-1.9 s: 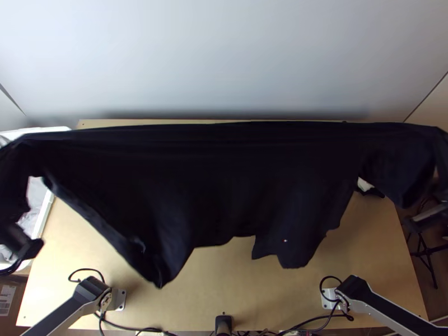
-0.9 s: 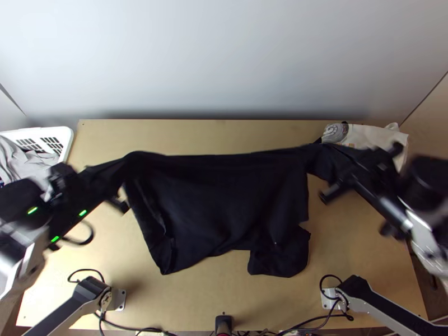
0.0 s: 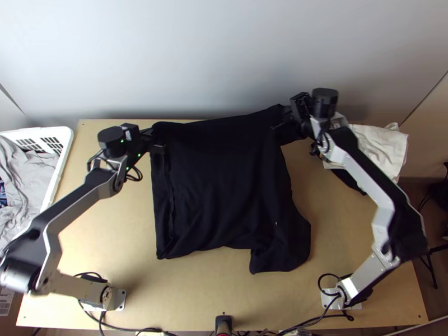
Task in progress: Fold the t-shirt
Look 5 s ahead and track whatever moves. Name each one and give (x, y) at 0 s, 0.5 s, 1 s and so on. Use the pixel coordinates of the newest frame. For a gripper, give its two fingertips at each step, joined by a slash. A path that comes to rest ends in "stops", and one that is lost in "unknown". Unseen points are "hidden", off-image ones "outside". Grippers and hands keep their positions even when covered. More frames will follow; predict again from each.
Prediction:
robot's left gripper: (155, 128)/(155, 128) (156, 124)/(156, 124) (158, 120)/(158, 120) (154, 121)/(164, 122) (144, 145)/(164, 148) (148, 194)/(168, 202) (151, 214)/(167, 223) (159, 225)/(172, 233) (166, 230)/(167, 230) (148, 231)/(148, 231) (137, 232)/(137, 232)
robot's right gripper: (282, 107)/(283, 107) (272, 111)/(272, 111) (266, 111)/(267, 111) (257, 118)/(274, 110) (269, 114)/(292, 106) (280, 145)/(305, 135) (294, 171)/(319, 160) (297, 176)/(323, 165) (298, 177)/(324, 165) (287, 205)/(309, 190) (280, 243)/(296, 221)

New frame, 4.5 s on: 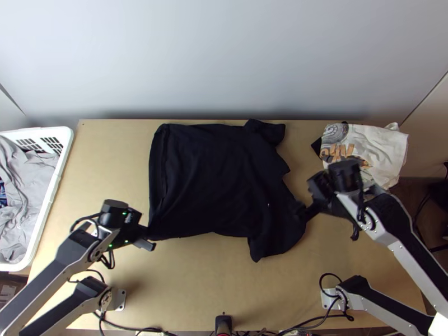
black t-shirt: (222, 184) (220, 186) (219, 188) (218, 189) (219, 192) (219, 204) (220, 214) stops
robot's left gripper: (148, 231)/(148, 231) (137, 232)/(137, 232) (133, 232)/(133, 232) (132, 231)/(132, 231) (130, 233)/(130, 233) (132, 249)/(132, 249) (127, 258)/(134, 266) (130, 223)/(145, 234) (143, 171)/(160, 176) (149, 147)/(165, 151) (157, 139)/(169, 142)
robot's right gripper: (287, 205)/(309, 190) (280, 243)/(296, 221) (277, 257)/(288, 233) (277, 246)/(285, 232) (286, 241)/(286, 241) (290, 262)/(291, 261) (293, 284)/(296, 266) (284, 267)/(293, 240) (273, 239)/(286, 216) (269, 219)/(285, 199) (272, 212)/(290, 194)

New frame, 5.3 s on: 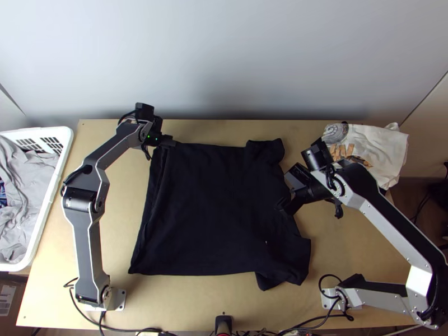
black t-shirt: (220, 214) (220, 214) (219, 214) (218, 212) (218, 211) (218, 210) (218, 200) (218, 197) (218, 199) (218, 203) (218, 208)
robot's left gripper: (159, 140)/(169, 143) (162, 143)/(162, 143) (162, 135)/(162, 135) (160, 130)/(160, 130) (160, 128)/(160, 128) (159, 129)/(159, 129) (152, 122)/(153, 122) (150, 122)/(150, 122) (149, 129)/(149, 129) (147, 141)/(147, 141) (143, 152)/(143, 152)
robot's right gripper: (273, 209)/(290, 191) (272, 194)/(290, 179) (269, 158)/(288, 148) (270, 146)/(287, 139) (277, 143)/(281, 141) (281, 131)/(282, 131) (285, 115)/(285, 114) (280, 115)/(280, 114) (278, 126)/(278, 126) (281, 140)/(281, 140) (284, 153)/(284, 153)

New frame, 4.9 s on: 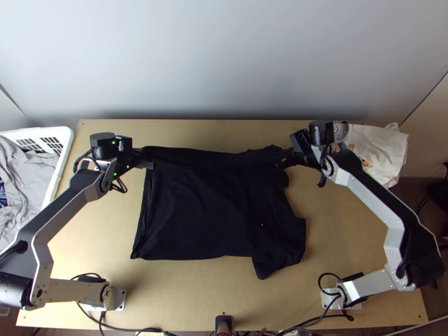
black t-shirt: (218, 207) (218, 211) (219, 213) (219, 214) stops
robot's left gripper: (143, 150)/(144, 150) (142, 161)/(142, 161) (140, 170)/(141, 170) (141, 178)/(142, 178) (142, 186)/(143, 186) (141, 192)/(142, 192) (139, 195)/(140, 195) (143, 200)/(143, 201) (140, 201)/(148, 203) (129, 207)/(145, 214) (130, 239)/(143, 248)
robot's right gripper: (283, 151)/(283, 151) (287, 163)/(287, 163) (286, 174)/(286, 174) (283, 188)/(283, 188) (283, 200)/(283, 199) (284, 205)/(284, 204) (283, 212)/(283, 212) (282, 216)/(282, 216) (272, 222)/(285, 210) (275, 216)/(294, 201) (273, 217)/(292, 201)

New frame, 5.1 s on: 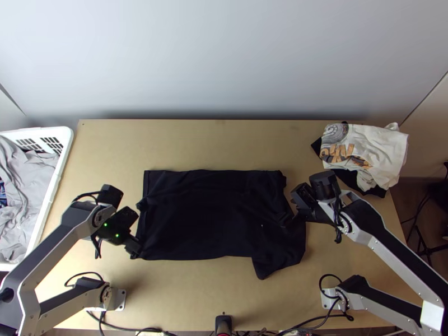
black t-shirt: (219, 218) (219, 218) (219, 218) (219, 218) (219, 217) (218, 211) (218, 205) (218, 200) (218, 195) (219, 192) (220, 190)
robot's left gripper: (130, 243)/(143, 251) (136, 252)/(136, 252) (137, 249)/(137, 249) (138, 247)/(138, 247) (137, 246)/(137, 246) (135, 235)/(135, 235) (133, 220)/(133, 220) (134, 196)/(134, 196) (137, 179)/(137, 179) (141, 166)/(141, 166) (143, 164)/(143, 164)
robot's right gripper: (273, 218)/(291, 201) (267, 243)/(282, 221) (269, 277)/(274, 251) (267, 281)/(270, 259) (267, 265)/(267, 264) (268, 240)/(268, 240) (273, 210)/(273, 210) (273, 189)/(273, 188) (271, 169)/(271, 169) (270, 158)/(270, 158) (269, 155)/(269, 155)

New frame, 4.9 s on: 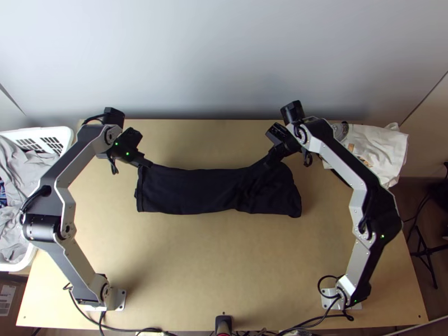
black t-shirt: (220, 190) (220, 190) (220, 190) (220, 190) (220, 190) (220, 190) (220, 190) (220, 190) (223, 187) (229, 185) (241, 185)
robot's left gripper: (143, 164)/(143, 164) (146, 164)/(146, 164) (135, 159)/(152, 164) (132, 172)/(151, 177) (134, 179)/(153, 184) (137, 185)/(155, 189) (148, 192)/(152, 193) (152, 188)/(153, 188) (157, 175)/(158, 175) (172, 166)/(173, 166) (201, 164)/(202, 165)
robot's right gripper: (270, 155)/(270, 155) (268, 157)/(269, 156) (258, 159)/(275, 144) (243, 172)/(259, 154) (238, 185)/(253, 167) (237, 189)/(252, 171) (237, 191)/(252, 173) (232, 202)/(245, 183) (233, 207)/(245, 189) (239, 193)/(253, 174) (265, 180)/(284, 162)

